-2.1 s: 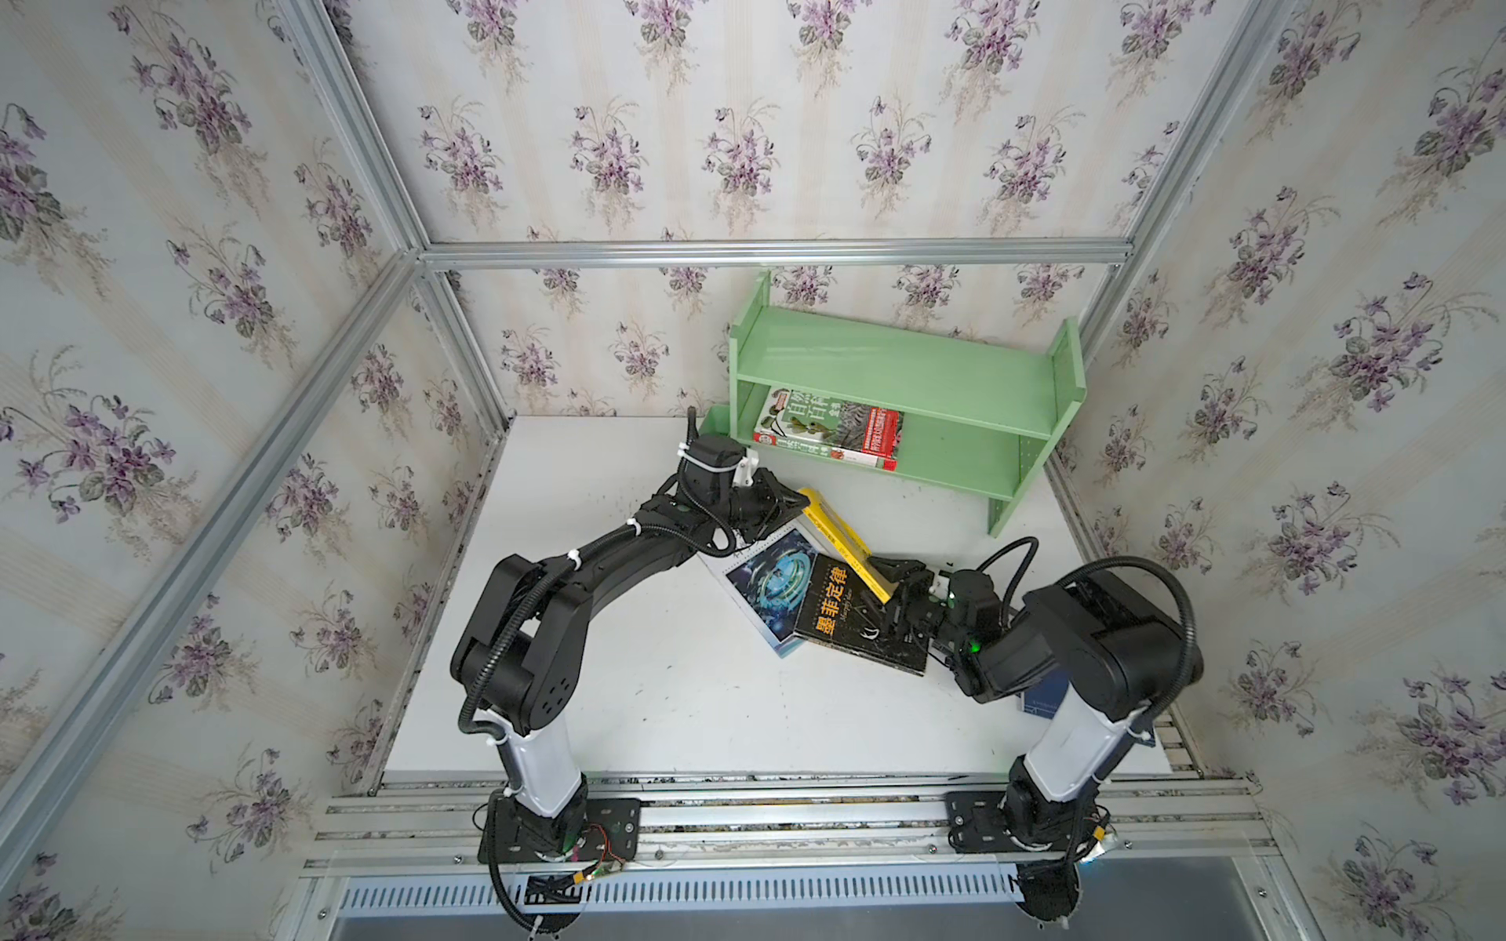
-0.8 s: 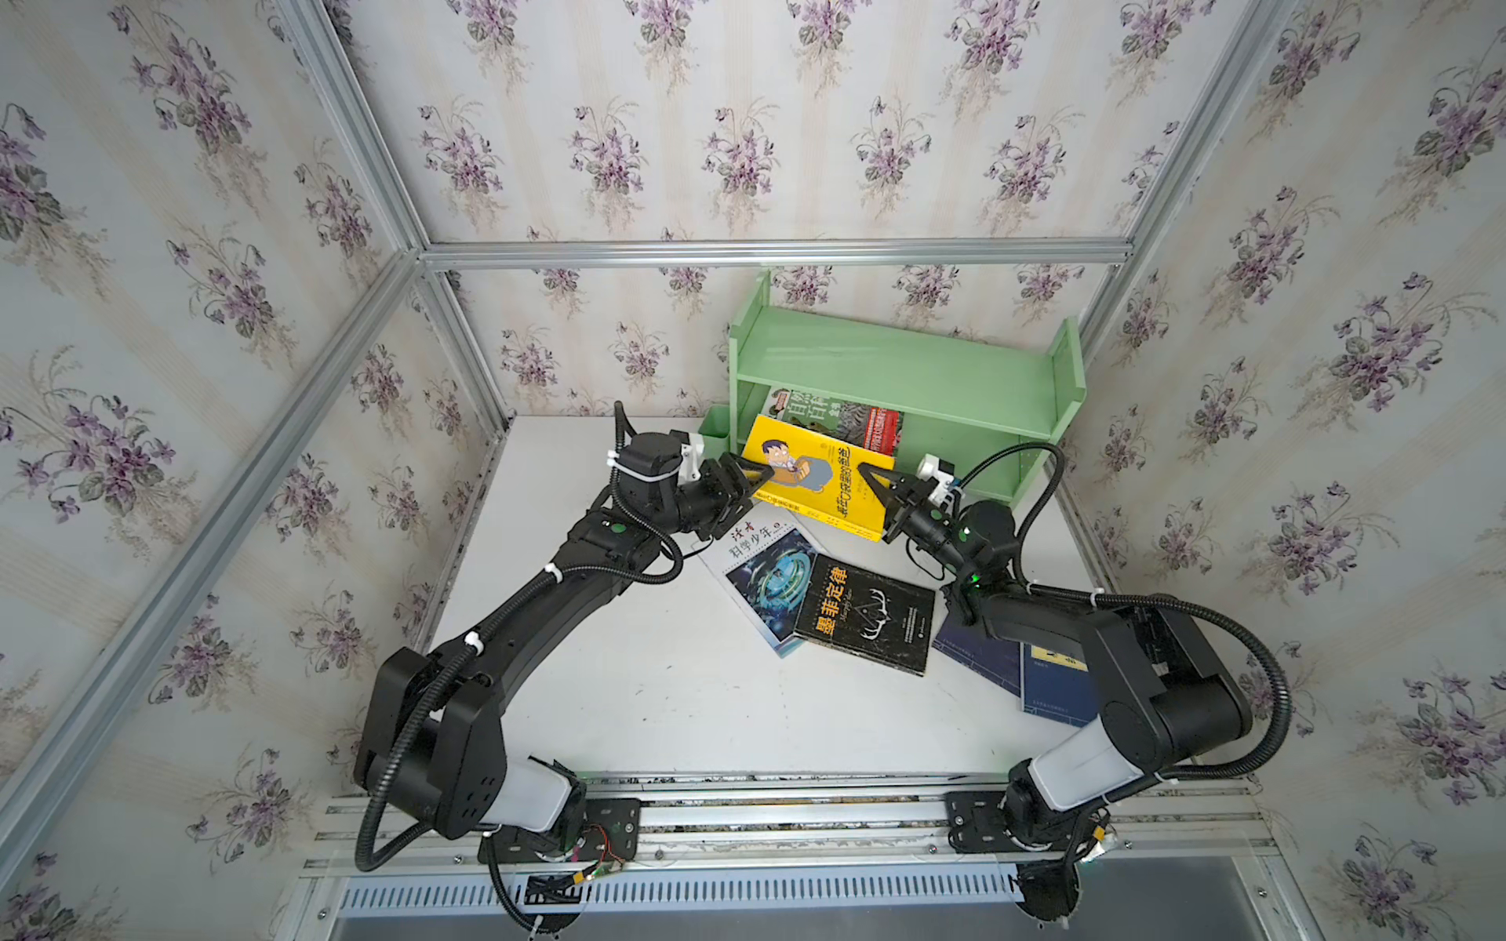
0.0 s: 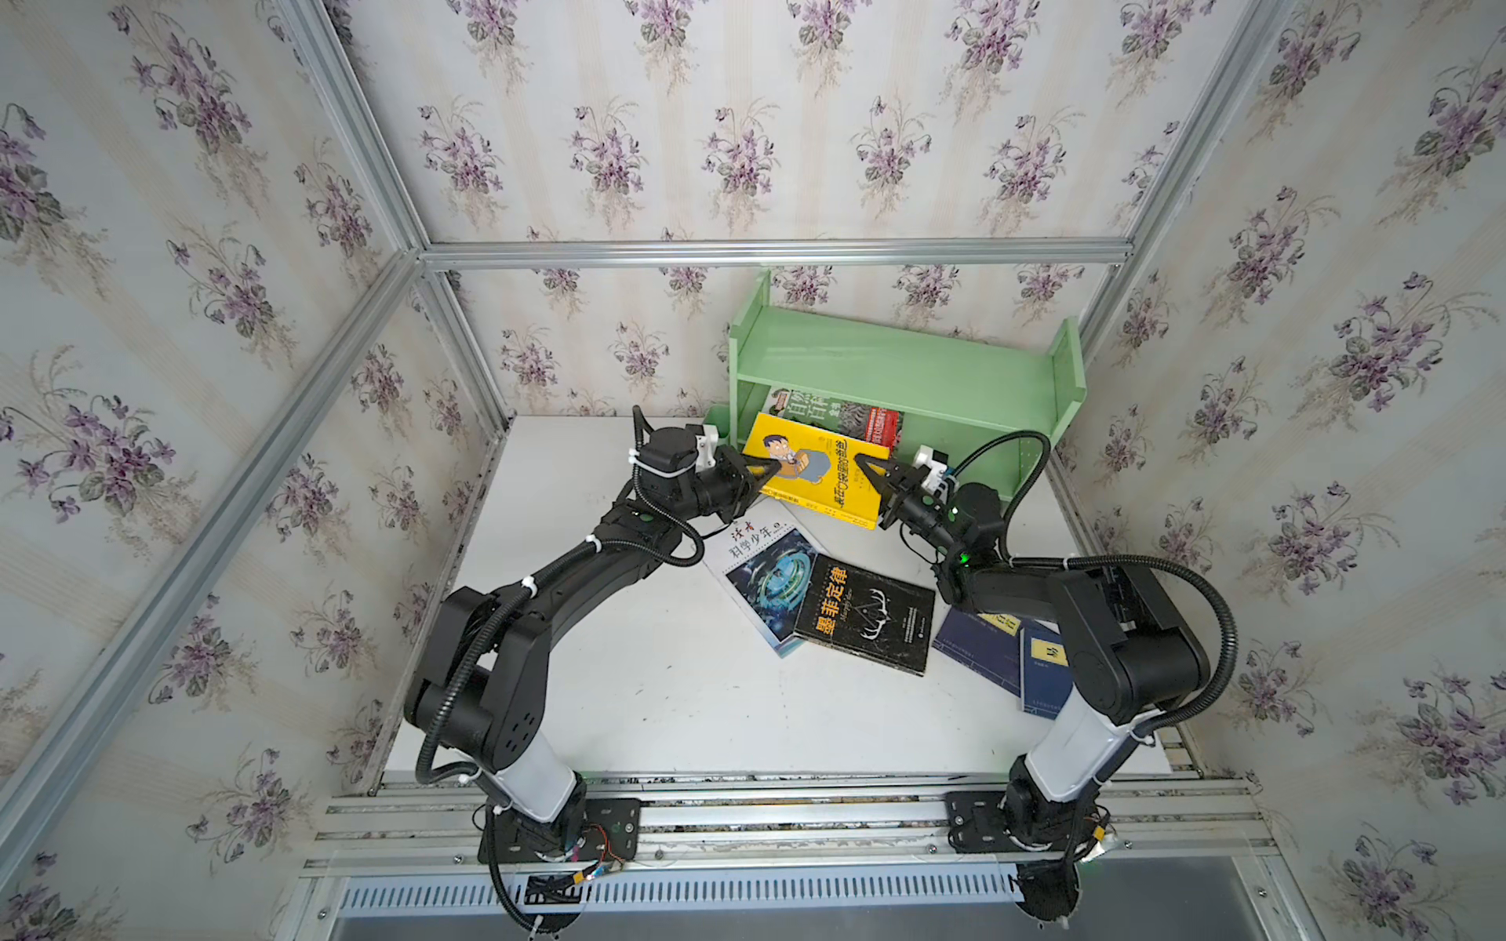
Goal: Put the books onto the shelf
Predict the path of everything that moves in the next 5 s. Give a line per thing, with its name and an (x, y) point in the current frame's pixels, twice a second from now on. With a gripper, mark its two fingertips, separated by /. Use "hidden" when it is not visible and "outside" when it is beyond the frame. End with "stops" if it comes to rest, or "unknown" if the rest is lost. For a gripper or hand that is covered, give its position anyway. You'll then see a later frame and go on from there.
yellow book: (814, 470) (825, 457) (831, 435) (834, 429) (838, 423) stops
robot's left gripper: (778, 472)/(780, 466) (786, 459)/(789, 453) (798, 432)/(800, 427) (799, 427)/(801, 422) (800, 428)/(807, 407) (752, 453)/(766, 411) (744, 473)/(763, 432) (752, 463)/(770, 421) stops
robot's right gripper: (855, 457)/(852, 464) (875, 437)/(868, 449) (881, 441)/(872, 461) (877, 450)/(872, 465) (874, 446)/(872, 452) (880, 428)/(879, 434) (866, 420)/(866, 426) stops

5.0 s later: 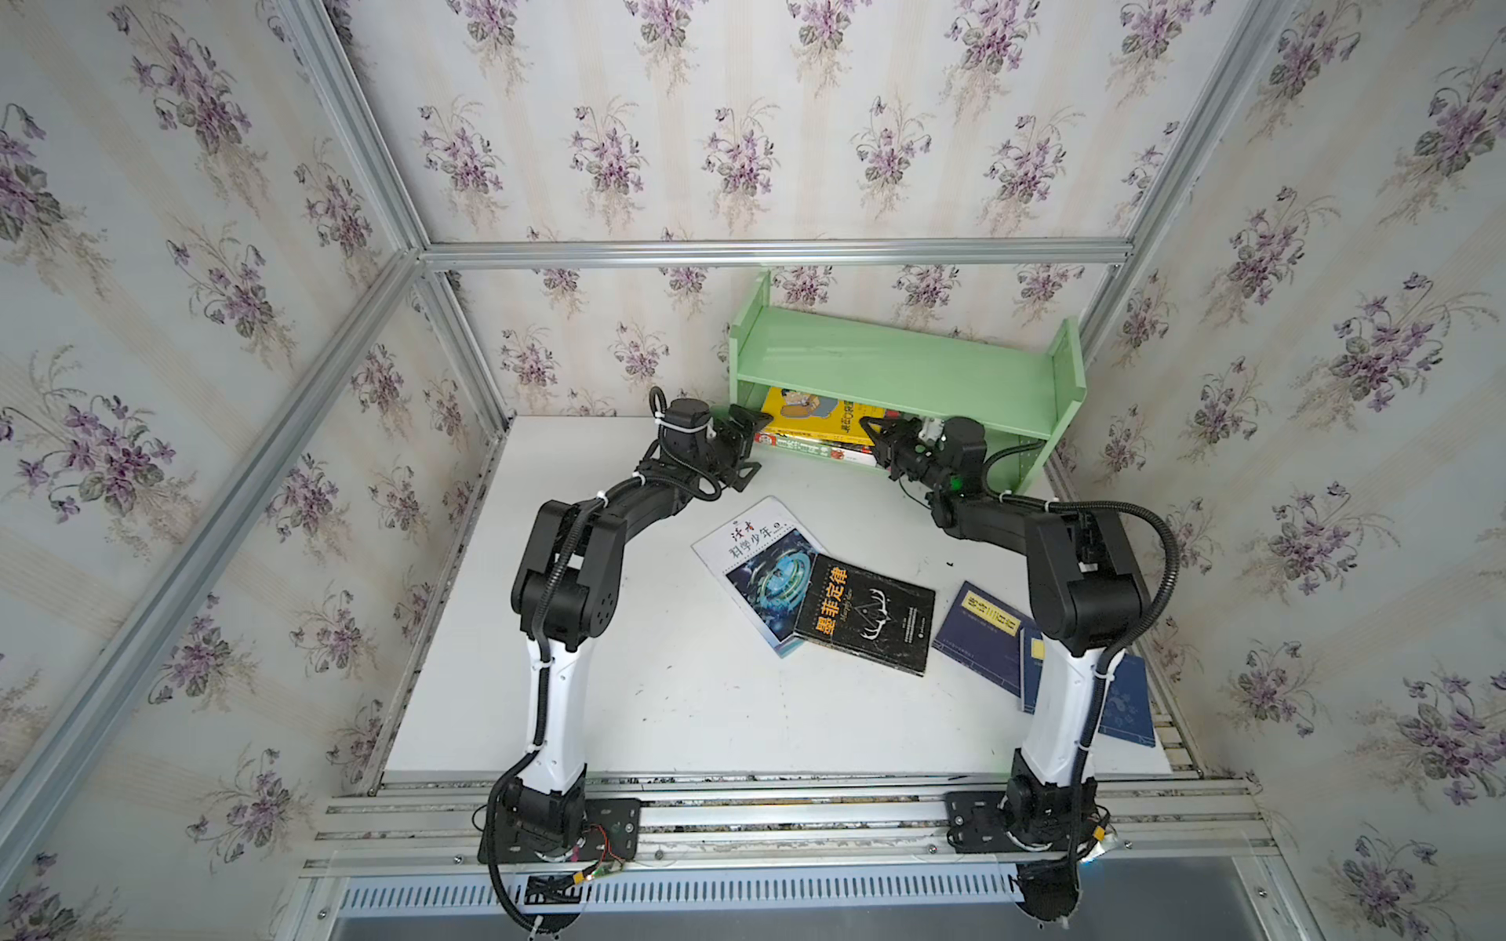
yellow book: (828, 416) (828, 416) (828, 416) (828, 416) (828, 416) (828, 416) (828, 416) (828, 416) (830, 424) (835, 437) (844, 444)
green shelf: (904, 402) (904, 402) (904, 402) (904, 402) (904, 402) (904, 402) (904, 402) (904, 402) (907, 411) (915, 425) (926, 432)
red and green book: (828, 428) (828, 428) (828, 428) (828, 428) (828, 428) (828, 428) (828, 428) (828, 428) (831, 437) (837, 450) (847, 456)
robot's left gripper: (761, 463)/(772, 418) (764, 466)/(775, 421) (762, 469)/(774, 424) (764, 469)/(776, 424) (766, 470)/(778, 425) (767, 469)/(779, 425) (767, 465)/(779, 420) (764, 465)/(777, 421) (759, 477)/(772, 433) (774, 530)/(806, 499) (783, 555)/(818, 527)
robot's right gripper: (862, 419)/(862, 425) (860, 422)/(861, 428) (863, 419)/(865, 435) (874, 429)/(877, 439) (875, 429)/(879, 438) (875, 421)/(883, 439) (874, 424)/(883, 441) (872, 422)/(882, 439) (880, 433)/(891, 454) (902, 511)/(927, 535) (902, 502)/(924, 527)

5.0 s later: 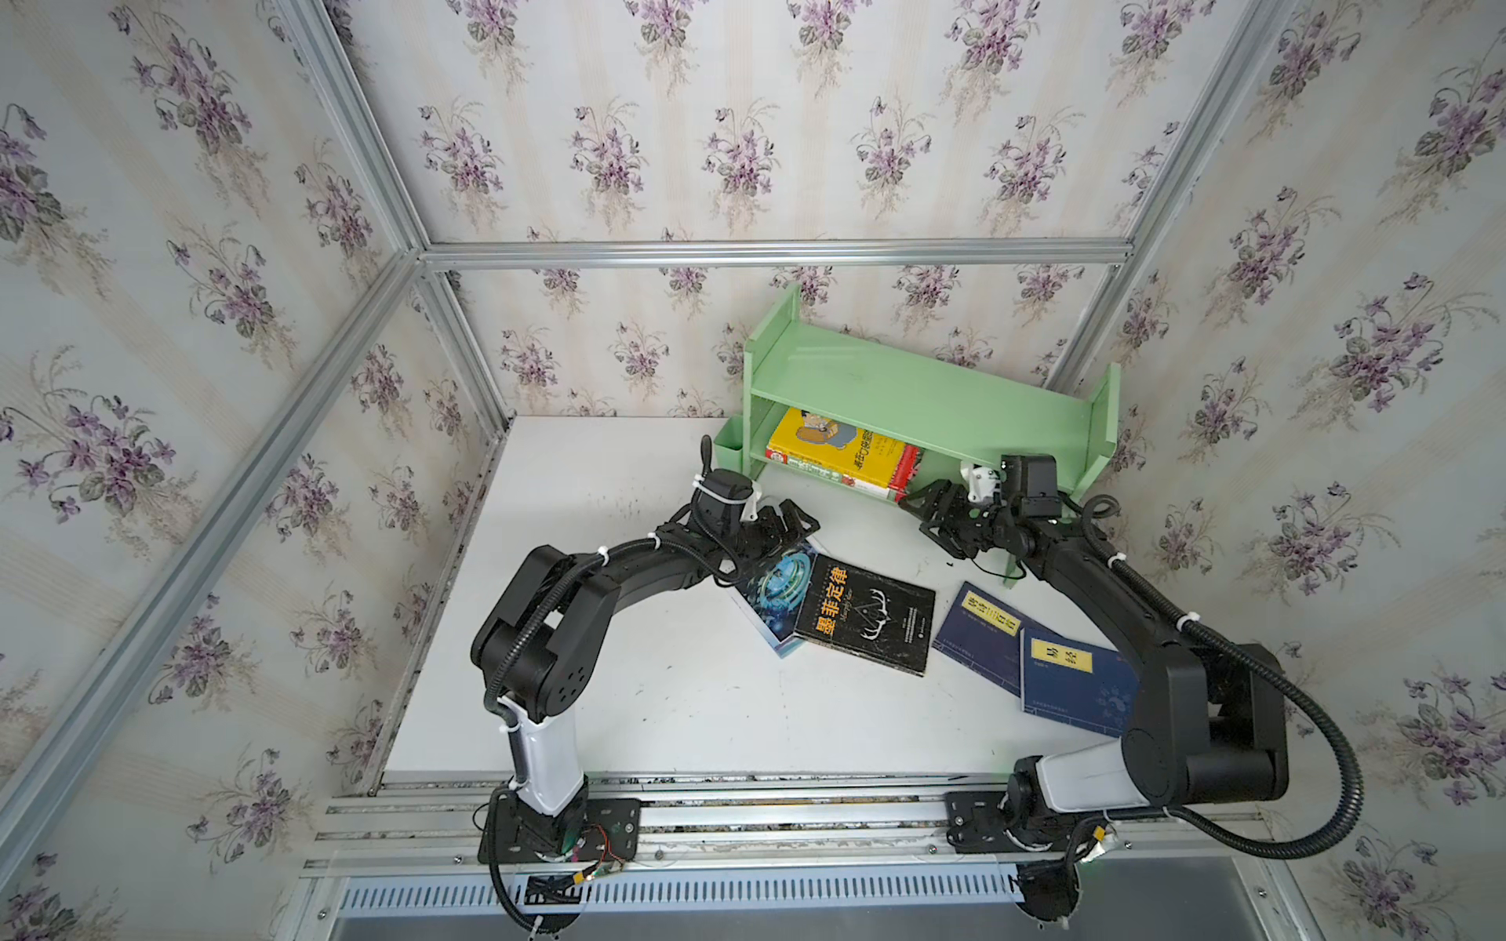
yellow book: (845, 445) (845, 442) (845, 442) (845, 442) (845, 442) (840, 435) (830, 422) stops
green shelf: (927, 433) (927, 428) (927, 428) (927, 428) (927, 428) (922, 419) (907, 404) stops
red and green book: (847, 456) (847, 454) (847, 454) (847, 454) (847, 454) (843, 446) (832, 432) stops
robot's left gripper: (783, 555)/(819, 527) (789, 554)/(822, 524) (788, 551)/(820, 522) (786, 553)/(816, 523) (774, 552)/(804, 521) (768, 543)/(796, 511) (762, 537)/(790, 503) (766, 551)/(797, 519) (777, 585)/(816, 560) (790, 596)/(831, 578) (799, 597)/(834, 586)
robot's right gripper: (902, 501)/(922, 525) (913, 483)/(918, 511) (924, 520)/(926, 551) (1001, 493)/(1018, 523) (1048, 504)/(1079, 535) (1039, 476)/(1064, 498) (1015, 441)/(1035, 460) (1026, 459)/(1054, 486) (964, 568)/(986, 598) (921, 626)/(946, 654) (893, 617)/(914, 637)

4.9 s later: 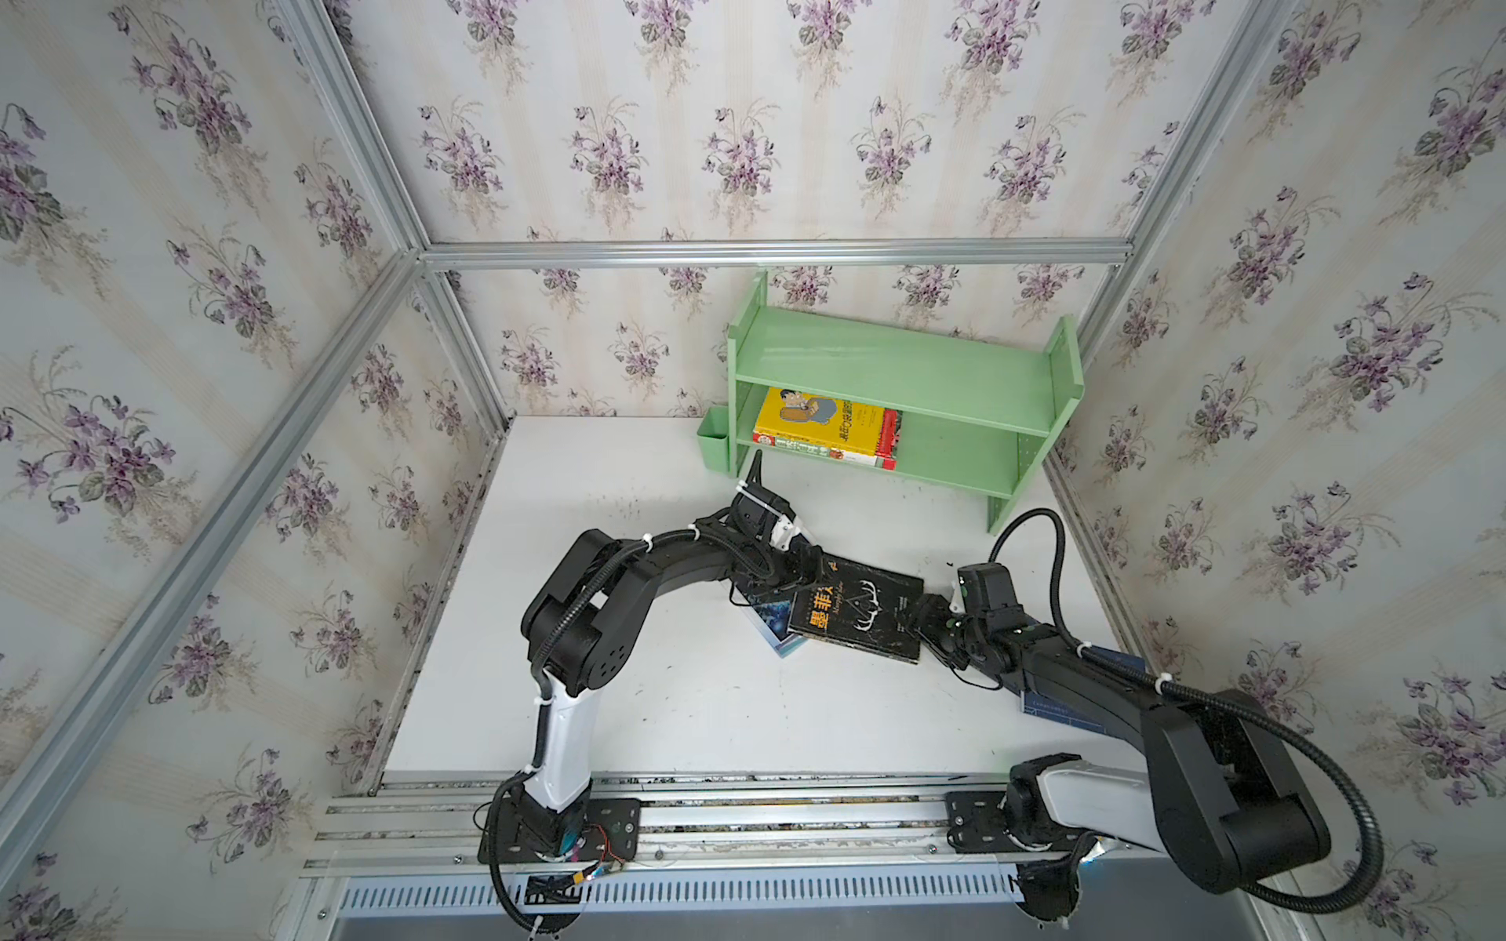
black book: (856, 607) (856, 590) (848, 555) (841, 520) (835, 491) (835, 481) (835, 488) (834, 485) (831, 482) (833, 472) (833, 468)
robot's left gripper: (801, 597)/(838, 585) (808, 582)/(820, 580) (811, 555)/(818, 553) (788, 503)/(793, 500) (787, 484)/(791, 480) (785, 474)/(788, 471) (753, 493)/(771, 473) (754, 512)/(772, 486) (733, 520)/(749, 489) (763, 506)/(776, 481) (785, 488)/(789, 480)
robot's right gripper: (896, 620)/(918, 640) (886, 609)/(907, 629) (878, 591)/(906, 624) (882, 534)/(888, 568) (876, 518)/(868, 537) (876, 522)/(873, 527) (877, 522)/(875, 528) (875, 515)/(873, 520) (875, 511)/(873, 516) (873, 496)/(872, 501) (872, 496)/(870, 501)

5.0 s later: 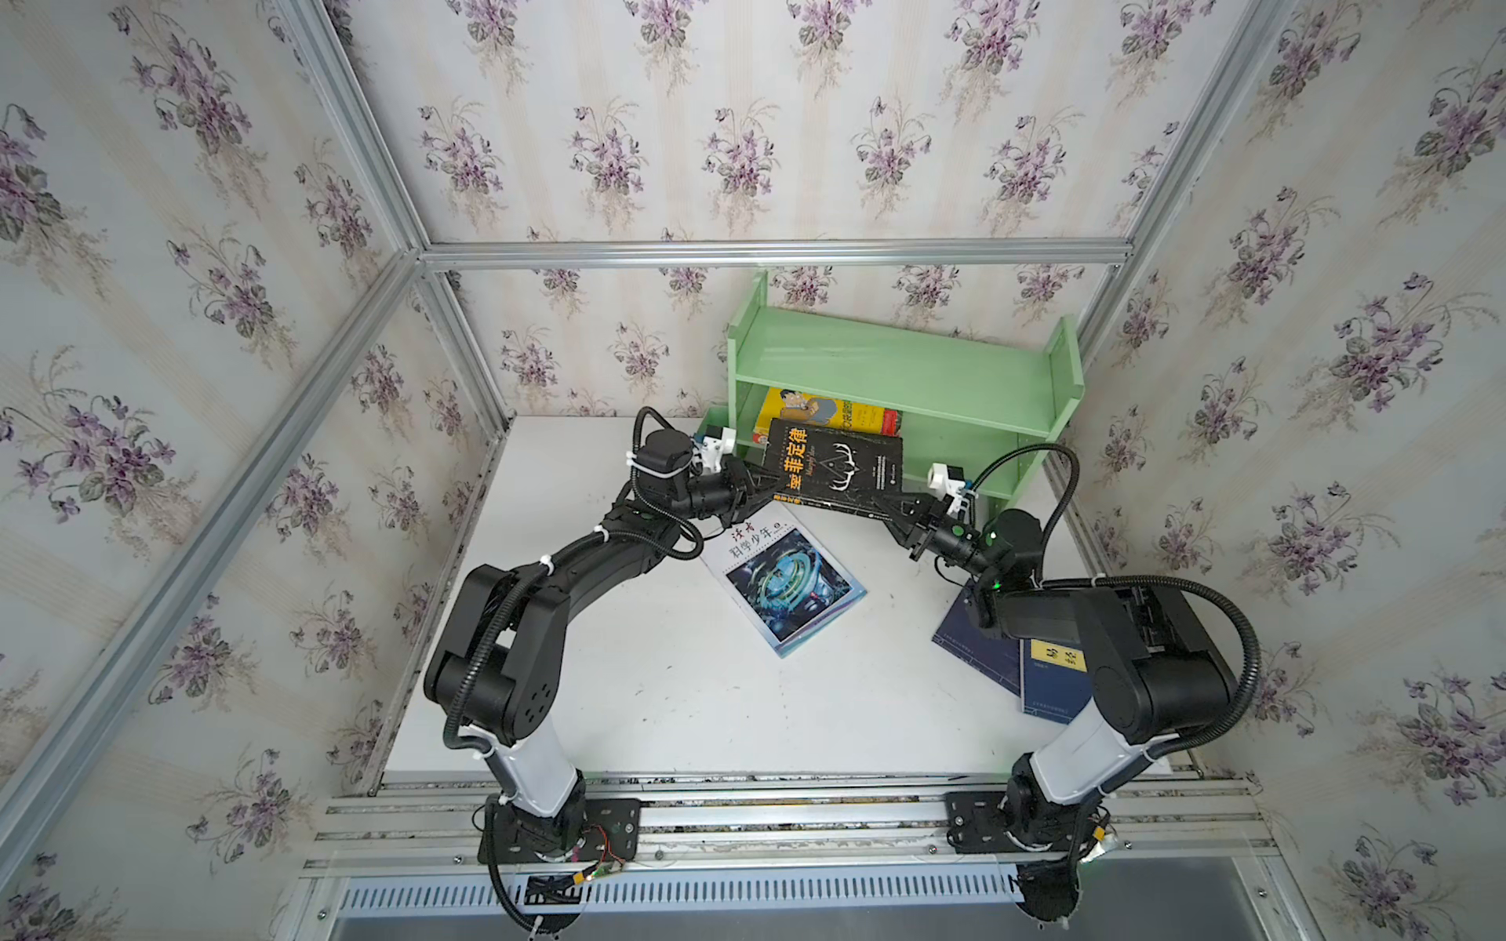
black book: (833, 468) (835, 447) (837, 441) (833, 436) (833, 436) (833, 419) stops
robot's left gripper: (786, 486)/(789, 479) (792, 464)/(794, 459) (795, 455)/(797, 450) (788, 454)/(793, 442) (785, 465)/(790, 453) (784, 449)/(794, 425) (774, 457)/(788, 424) (744, 477)/(764, 435) (746, 465)/(767, 424) stops
robot's right gripper: (872, 496)/(870, 501) (876, 483)/(869, 498) (874, 476)/(872, 481) (867, 468)/(865, 474) (870, 469)/(868, 475) (869, 440)/(867, 446) (865, 432)/(863, 437) (857, 429)/(857, 434) stops

